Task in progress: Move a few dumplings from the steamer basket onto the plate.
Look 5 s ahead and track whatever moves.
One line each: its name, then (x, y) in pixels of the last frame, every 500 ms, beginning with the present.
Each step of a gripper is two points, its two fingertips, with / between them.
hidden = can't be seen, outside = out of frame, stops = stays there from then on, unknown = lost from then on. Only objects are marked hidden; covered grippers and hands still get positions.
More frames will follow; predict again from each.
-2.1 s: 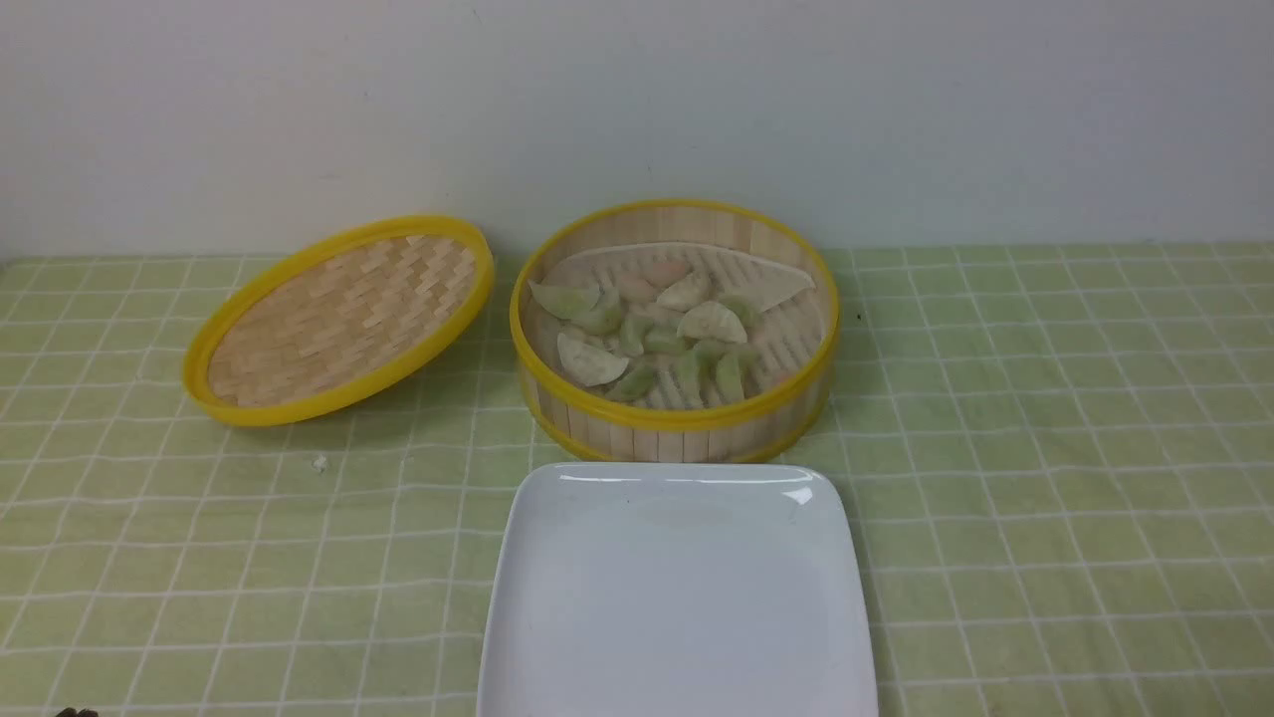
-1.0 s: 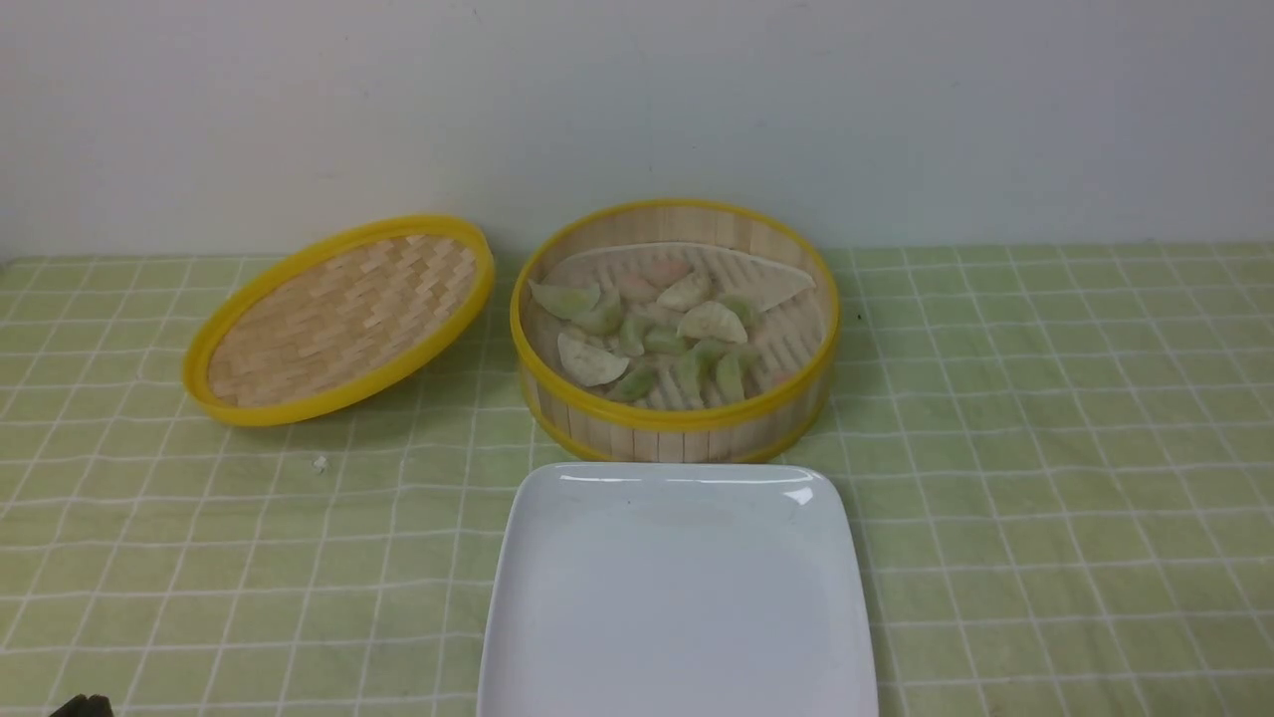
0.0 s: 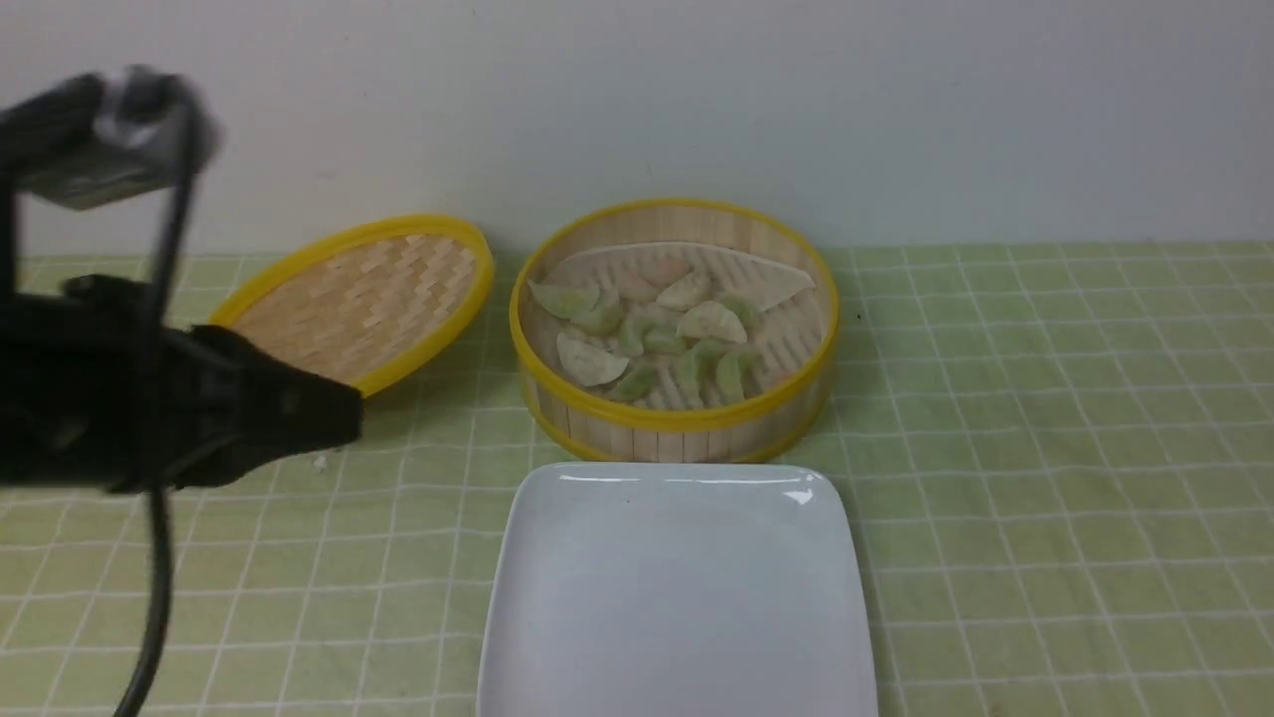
white dumpling: (589, 361) (589, 361) (589, 361) (588, 364) (590, 414) (601, 524) (581, 609) (555, 629) (575, 615) stops
green dumpling: (733, 372) (733, 372) (733, 372) (733, 372) (733, 372) (733, 372) (733, 372) hidden (734, 373) (747, 391) (773, 432)
robot's left gripper: (351, 418)/(351, 418) (501, 368)/(501, 368) (575, 301)/(584, 306) (551, 342)/(609, 376) (585, 347)/(605, 360) (567, 343)/(596, 354) (573, 588)/(608, 614) (550, 473)/(553, 474) (288, 461)/(288, 461) (126, 548)/(126, 548) (100, 523)/(100, 523)
robot's right gripper: outside (1250, 426)/(1251, 426) (1255, 417)/(1257, 417) (1254, 417)/(1256, 417) (1253, 417)/(1256, 417) (1253, 417)/(1256, 417) (1217, 394)/(1220, 394) (956, 260)/(959, 259) (741, 307)/(785, 295) (733, 373)/(752, 368) (750, 314)/(776, 308)

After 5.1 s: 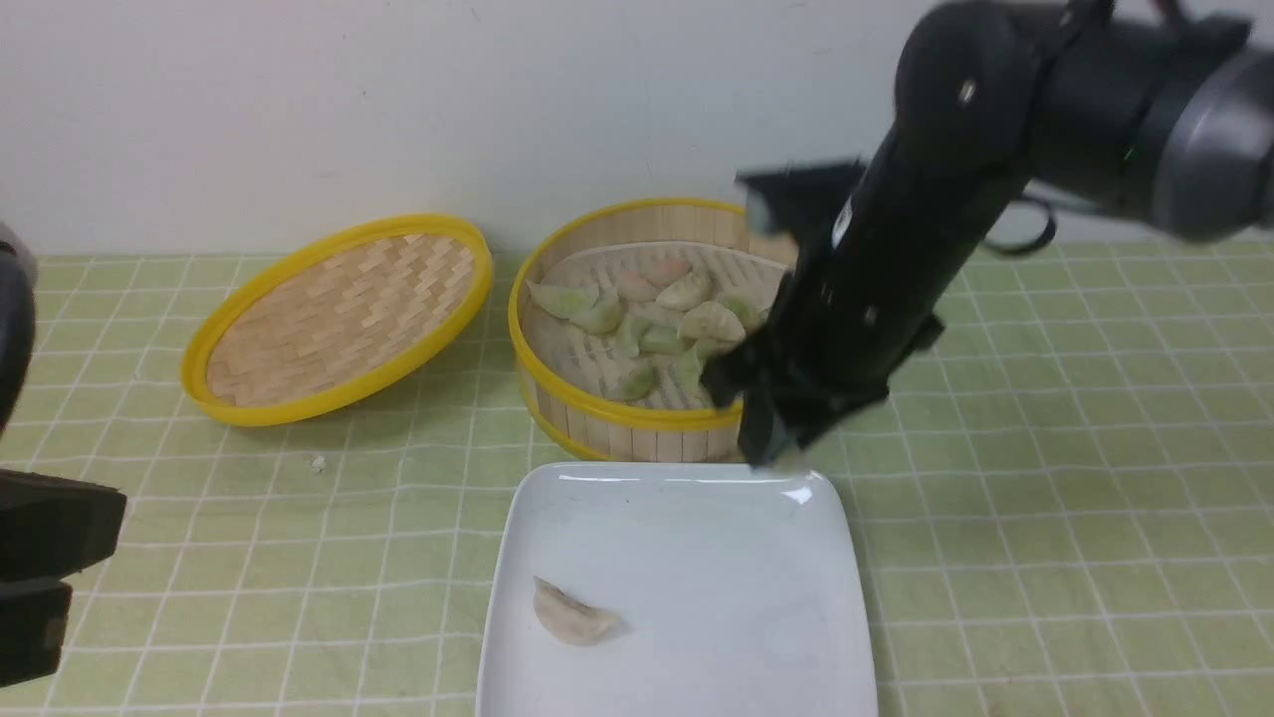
green dumpling: (778, 440) (697, 625) stops
green dumpling: (695, 366) (695, 366) (704, 350) (713, 333) (781, 492) (810, 568) (812, 586) stops
robot's left gripper: (102, 520)/(102, 520) (96, 529)/(96, 529) (77, 563)/(77, 563) (71, 572)/(71, 572) (71, 573)/(71, 573) (72, 573)/(72, 573) (77, 564)/(77, 564) (114, 494)/(114, 494) (113, 524)/(113, 524) outside (13, 580)/(13, 580)
robot's right gripper: (755, 440)/(781, 432) (682, 511)/(756, 482) (662, 338)/(730, 325) (678, 318)/(696, 314) (727, 361)/(750, 354) (719, 535)/(774, 516) (896, 293)/(919, 285) outside outside stops

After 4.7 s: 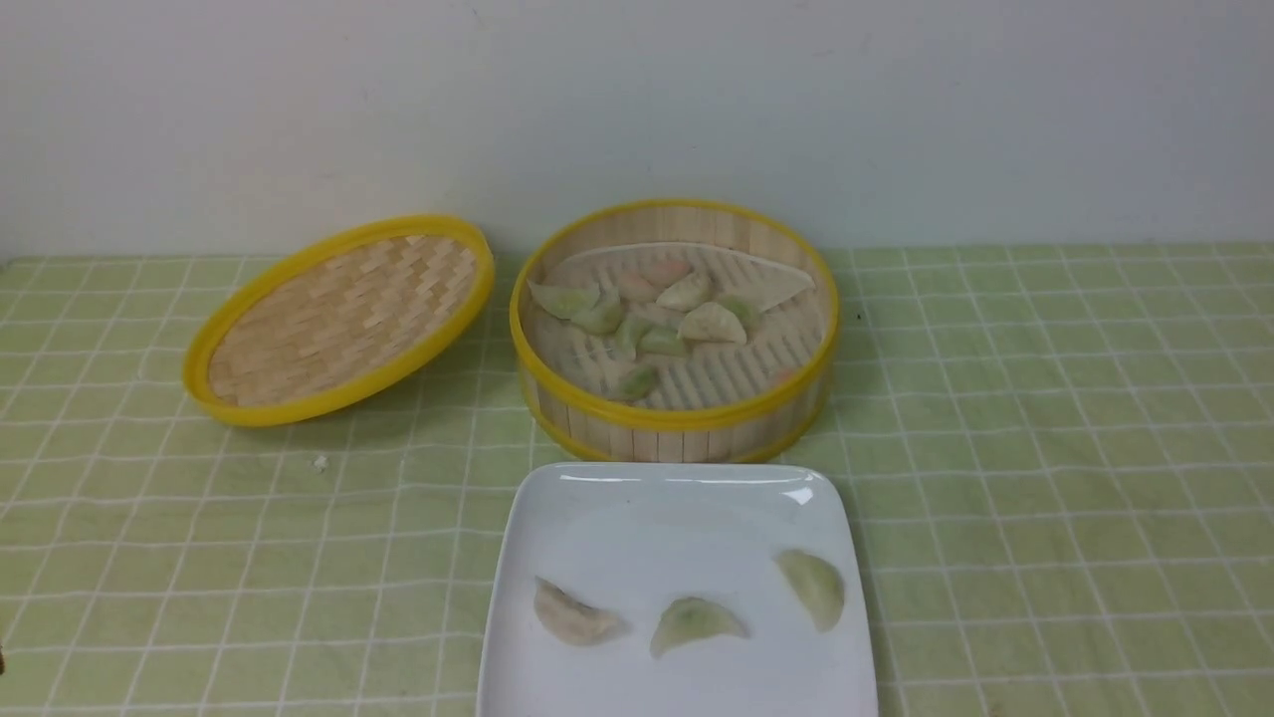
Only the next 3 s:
robot's left gripper: outside (65, 600)/(65, 600) outside stops

